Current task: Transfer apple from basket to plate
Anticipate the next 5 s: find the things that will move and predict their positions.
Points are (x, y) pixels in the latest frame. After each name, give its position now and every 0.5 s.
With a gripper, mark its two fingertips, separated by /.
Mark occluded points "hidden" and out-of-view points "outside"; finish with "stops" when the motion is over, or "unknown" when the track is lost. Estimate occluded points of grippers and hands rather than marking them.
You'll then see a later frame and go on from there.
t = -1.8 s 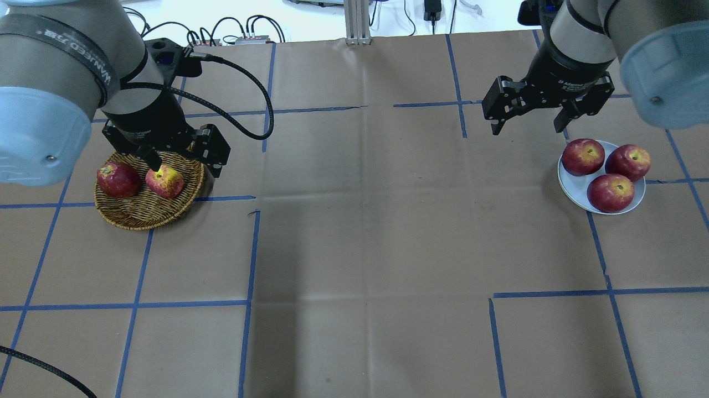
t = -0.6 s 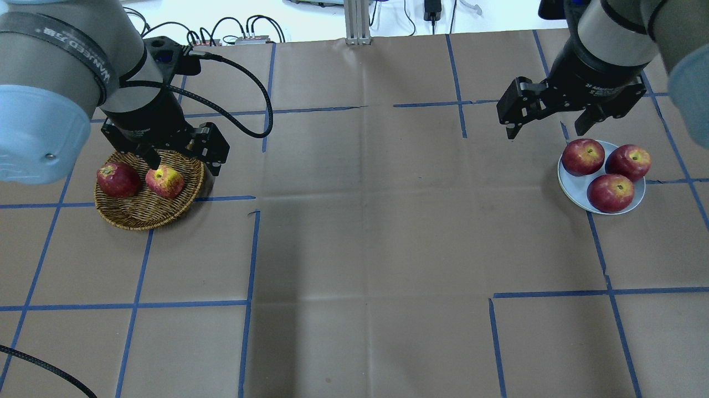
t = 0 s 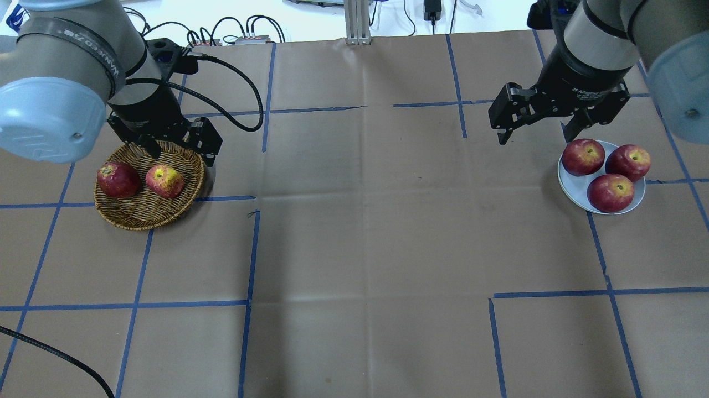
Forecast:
red-yellow apple: (165, 181) (165, 181) (165, 181) (165, 181) (189, 170) (225, 153) (271, 143) (341, 159) (360, 166) stops
robot's left gripper: (161, 155)/(210, 162) (144, 147)/(186, 157) (142, 154)/(178, 163) (151, 169)/(183, 177) (159, 174)/(179, 179) (179, 145)/(200, 150) (263, 139)/(285, 142) (335, 155)/(356, 158) (353, 164)/(374, 167) (343, 152)/(381, 157) (271, 113)/(317, 117)

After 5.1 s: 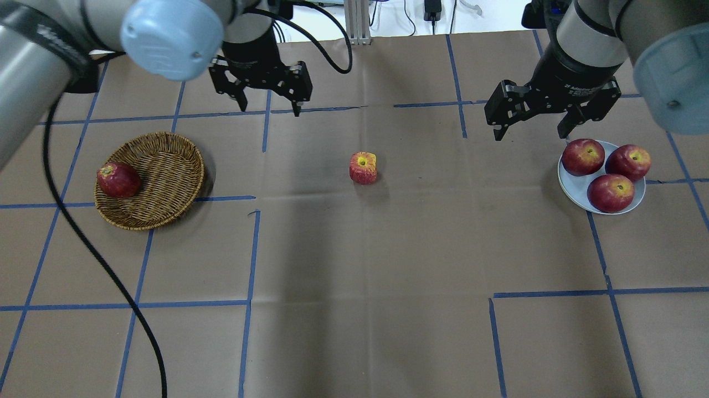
red-yellow apple: (363, 168) (363, 168) (363, 168) (363, 168) (363, 168) (363, 168) (385, 155) (429, 128) (511, 121) (609, 133) (629, 150)
robot's left gripper: (247, 108)/(295, 112) (195, 120)/(251, 124) (187, 129)/(243, 132) (185, 125)/(241, 128) stops
robot's right gripper: (499, 134)/(557, 133) (479, 119)/(535, 119) (401, 120)/(449, 120) (358, 139)/(401, 140) (343, 156)/(383, 158) (348, 170)/(384, 170) (358, 164)/(379, 164) (389, 129)/(413, 129) (506, 117)/(532, 114) (592, 137)/(618, 131) (611, 152)/(636, 147)

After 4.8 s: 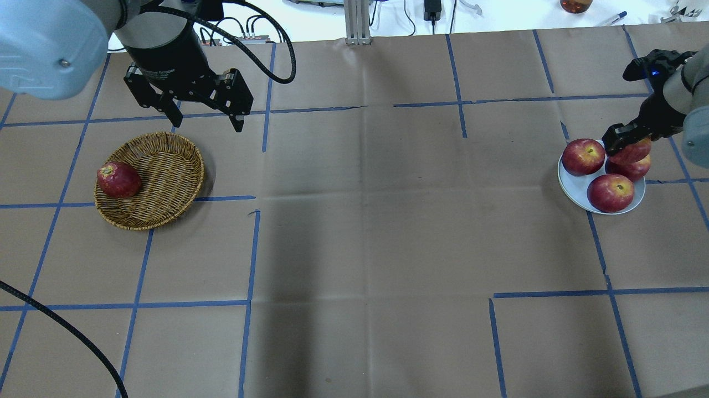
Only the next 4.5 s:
red-yellow apple: (630, 148) (627, 154) (624, 157) stops
robot's right gripper: (609, 148)/(634, 143) (609, 156)/(633, 151) (607, 159)/(630, 154) (602, 160)/(640, 152) (600, 132)/(646, 122) (534, 134)/(585, 130) (486, 152)/(540, 150) (491, 149)/(547, 147) stops

